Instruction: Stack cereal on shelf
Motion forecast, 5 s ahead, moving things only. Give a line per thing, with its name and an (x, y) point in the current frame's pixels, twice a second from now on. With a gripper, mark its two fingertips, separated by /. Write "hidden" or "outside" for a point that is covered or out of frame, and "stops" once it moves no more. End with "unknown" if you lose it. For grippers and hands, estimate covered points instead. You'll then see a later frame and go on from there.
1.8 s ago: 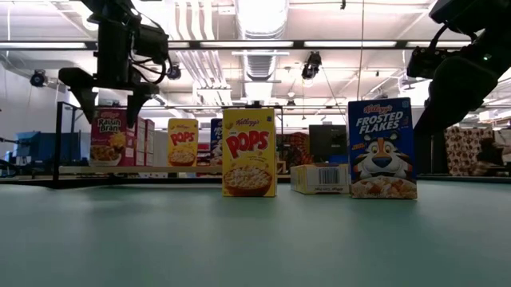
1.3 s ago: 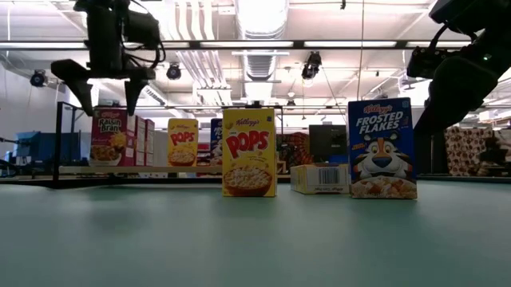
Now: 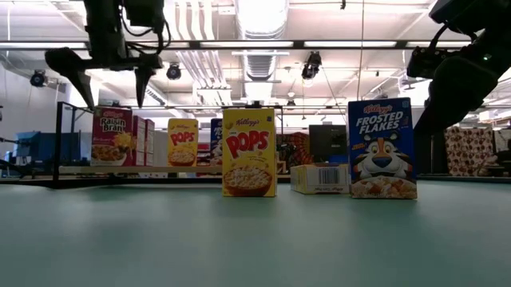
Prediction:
robot's left gripper: (93, 110)/(138, 108) (97, 112)/(139, 112) (93, 113)/(133, 116) (96, 118)/(138, 119) (93, 124)/(134, 126) (97, 126)/(139, 127) (90, 132)/(131, 136) (87, 131)/(129, 134) (105, 122)/(148, 116) (144, 124)/(186, 107) (192, 129)/(232, 110)

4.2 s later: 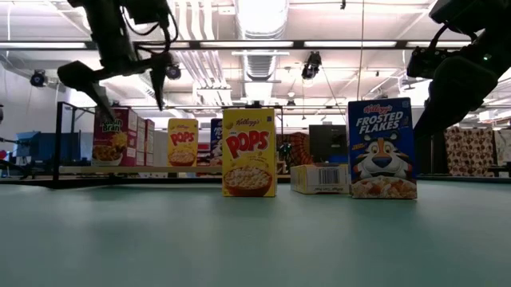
yellow Pops cereal box: (249, 152) (249, 152) (249, 152) (249, 152) (250, 152) (251, 152) (245, 152) (230, 150) (208, 137) (192, 129) (182, 133)
robot's left gripper: (116, 121)/(158, 111) (164, 131)/(204, 113) (206, 125)/(245, 107) (220, 120)/(262, 99) (233, 130)/(277, 109) (231, 137)/(276, 120) (232, 138)/(268, 125) (213, 138)/(250, 130) (196, 125)/(230, 121) (184, 110)/(214, 107) (174, 118)/(201, 118)

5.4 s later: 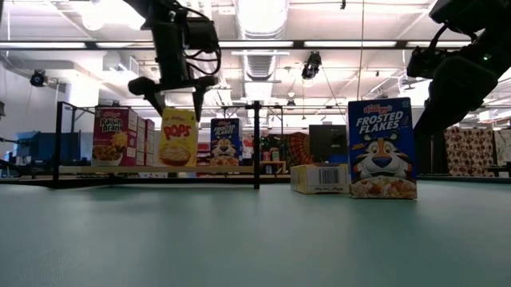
robot's left gripper: (169, 124)/(196, 122) (167, 125)/(192, 122) (167, 127)/(194, 122) (163, 126)/(195, 121) (155, 114)/(188, 106) (154, 91)/(186, 77) (164, 77)/(197, 61) (186, 50)/(223, 31) (190, 49)/(227, 34) (232, 74)/(263, 56) (252, 93)/(272, 69)

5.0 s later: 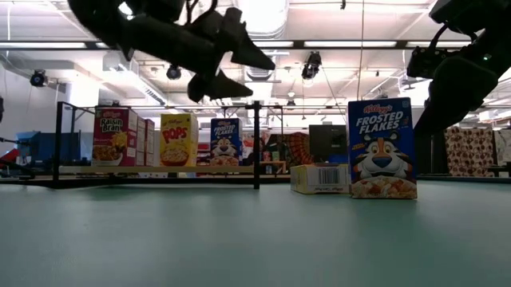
robot's left gripper: (252, 93)/(272, 69) (260, 78)/(275, 52) (262, 90)/(277, 64) (263, 85)/(271, 74) (261, 91)/(269, 79) (272, 75)/(274, 70) (274, 63)/(275, 58) (274, 58)/(275, 53) (275, 53)/(276, 48) stops
robot's right gripper: (410, 150)/(409, 154) (410, 150)/(409, 154) (410, 150)/(409, 154) (410, 150)/(409, 154) (410, 150)/(409, 154) (410, 150)/(409, 154) (410, 150)/(409, 154) (410, 150)/(409, 154) (387, 126)/(389, 136) (363, 81)/(364, 101) (365, 71)/(367, 101)

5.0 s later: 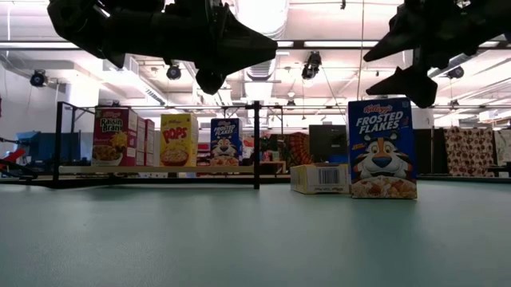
blue Frosted Flakes cereal box: (382, 148) (382, 148) (382, 148) (382, 148) (382, 148) (367, 138) (301, 96) (258, 81) (238, 91) (230, 111) (226, 130)
robot's left gripper: (275, 53)/(276, 48) (275, 55)/(276, 49) (274, 56)/(275, 50) (274, 58)/(275, 53) (268, 55)/(269, 50) (241, 45)/(241, 38) (193, 40)/(193, 35) (180, 48)/(180, 44) (166, 60)/(166, 55) (160, 62)/(160, 58) (155, 61)/(155, 57)
robot's right gripper: (365, 71)/(367, 101) (365, 49)/(363, 91) (362, 80)/(366, 111) (368, 106)/(370, 128) (369, 141)/(368, 148) (367, 142)/(367, 145) (294, 74)/(296, 81) (260, 65)/(264, 69) (240, 81)/(244, 82) (229, 103)/(234, 103) (226, 127)/(230, 125)

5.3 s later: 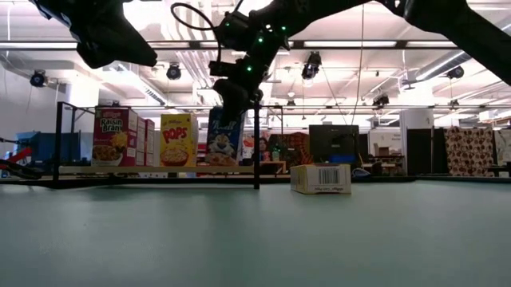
robot's left gripper: (154, 62)/(154, 58) (154, 63)/(154, 59) (154, 63)/(154, 59) (153, 64)/(153, 61) (151, 68)/(151, 65) (151, 68)/(151, 64) (151, 68)/(151, 64) (150, 68)/(151, 65) (149, 70)/(149, 66) (150, 71)/(150, 67) (159, 78)/(159, 75)
robot's right gripper: (224, 130)/(229, 128) (224, 127)/(231, 124) (225, 128)/(231, 125) (218, 123)/(222, 121) (220, 124)/(225, 122) (221, 123)/(225, 122) (221, 124)/(226, 122) (217, 121)/(224, 120) (219, 104)/(226, 104) (264, 101)/(269, 105) (315, 54)/(313, 65)

